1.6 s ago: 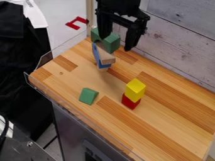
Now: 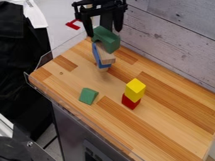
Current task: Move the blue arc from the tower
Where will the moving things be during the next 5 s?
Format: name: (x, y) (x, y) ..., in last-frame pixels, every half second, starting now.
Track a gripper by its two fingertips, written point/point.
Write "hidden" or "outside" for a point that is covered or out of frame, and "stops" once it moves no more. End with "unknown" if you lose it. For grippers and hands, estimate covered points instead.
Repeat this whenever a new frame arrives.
green arch block: (105, 40) (105, 40) (104, 40) (104, 40) (110, 38) (127, 40) (160, 67) (170, 80) (173, 92) (174, 102) (173, 109)
black robot gripper: (91, 37)/(119, 31) (92, 43)/(116, 36) (93, 47)/(115, 40) (95, 49)/(114, 43) (102, 47)/(118, 42) (119, 49)/(135, 44) (150, 76)/(169, 71) (159, 87)/(180, 85) (160, 95)/(180, 101) (161, 102)/(179, 114) (160, 110)/(178, 121)

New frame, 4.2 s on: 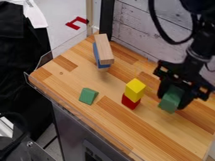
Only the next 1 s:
green arch block: (174, 97) (173, 105) (173, 112)
black robot gripper: (161, 98)/(180, 109) (160, 105)/(179, 117) (160, 112)/(178, 124)

